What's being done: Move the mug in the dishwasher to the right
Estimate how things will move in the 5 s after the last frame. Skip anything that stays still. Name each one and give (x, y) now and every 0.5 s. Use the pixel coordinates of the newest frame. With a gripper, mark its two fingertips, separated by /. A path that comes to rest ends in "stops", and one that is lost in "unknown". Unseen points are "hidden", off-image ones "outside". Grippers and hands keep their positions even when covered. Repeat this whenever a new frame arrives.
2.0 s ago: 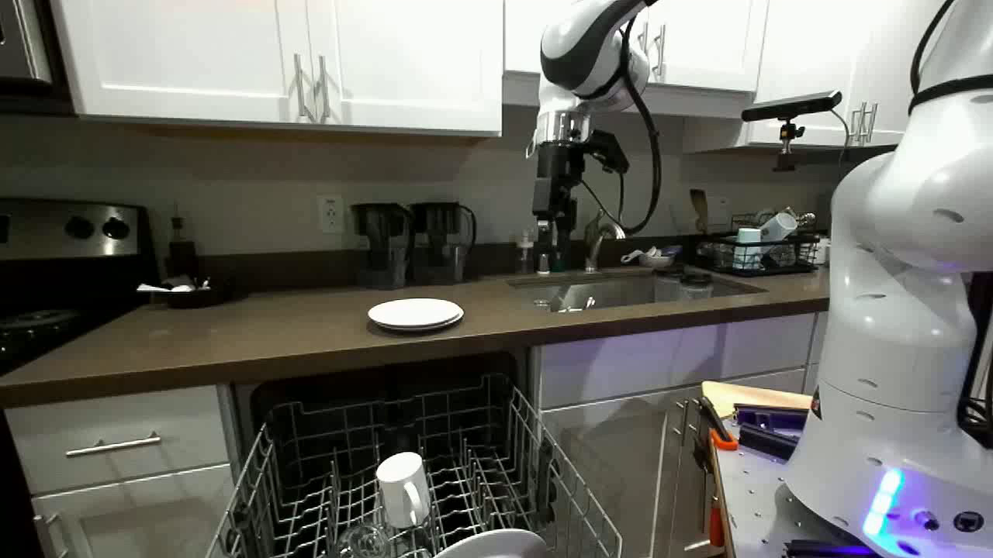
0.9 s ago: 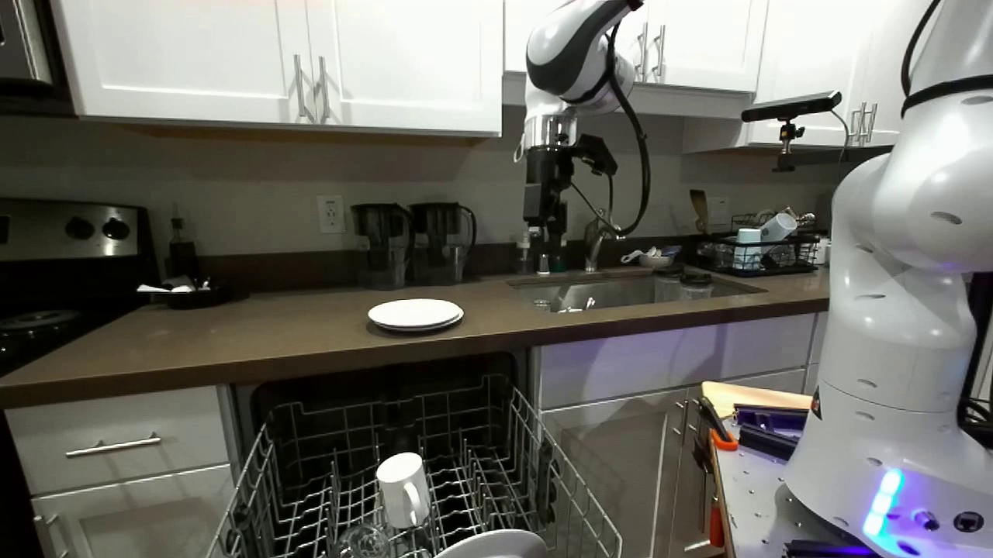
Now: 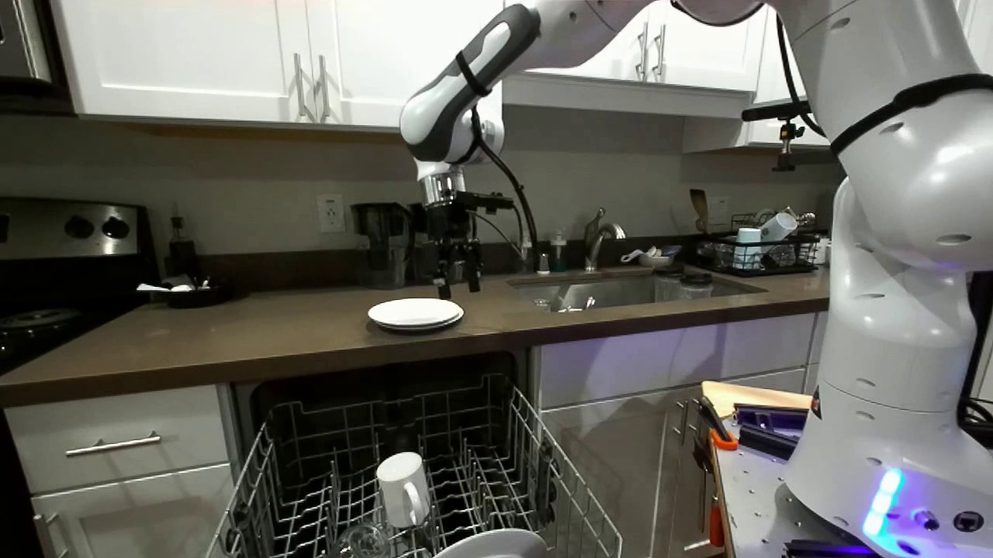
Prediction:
gripper: (475, 293)/(448, 300) (438, 306)/(410, 314) (432, 322)/(400, 330) (421, 382)/(373, 403) (452, 432)/(403, 458) (457, 441)/(409, 467) (449, 452)/(402, 479) (439, 473)/(401, 493) (426, 485)/(398, 497) (413, 495)/(395, 501) (408, 499)/(399, 502)

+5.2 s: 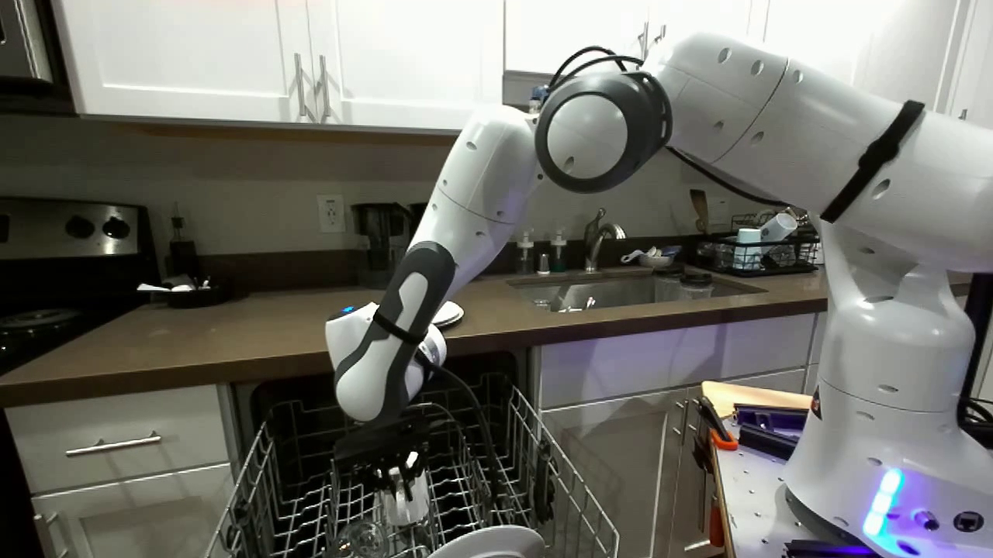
white mug: (405, 488) (416, 470) (428, 451) (449, 439) (462, 433) (464, 425) (462, 429) (462, 440) (462, 450) (461, 458) (461, 466)
gripper: (409, 498)/(400, 501) (412, 481)/(403, 485) (438, 453)/(428, 458) (461, 444)/(452, 449) (475, 442)/(466, 446) (477, 435)/(469, 438) (473, 438)/(465, 440) (472, 456)/(464, 457) (472, 462)/(464, 464) (470, 472)/(461, 474) (468, 477)/(461, 479)

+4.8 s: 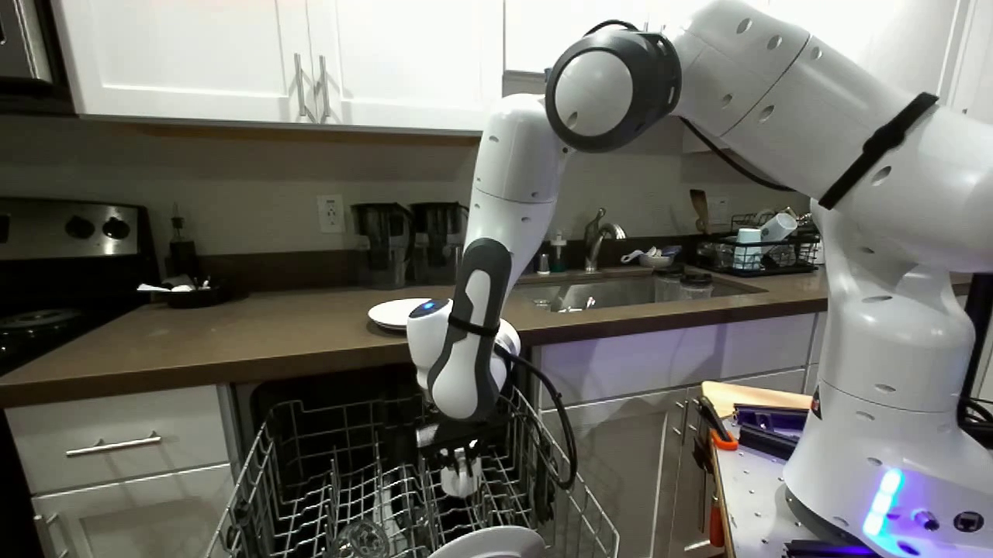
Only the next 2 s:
gripper: (469, 474)/(461, 477) (471, 476)/(457, 481) (474, 467)/(447, 477) (462, 451)/(440, 461) (476, 431)/(430, 452)

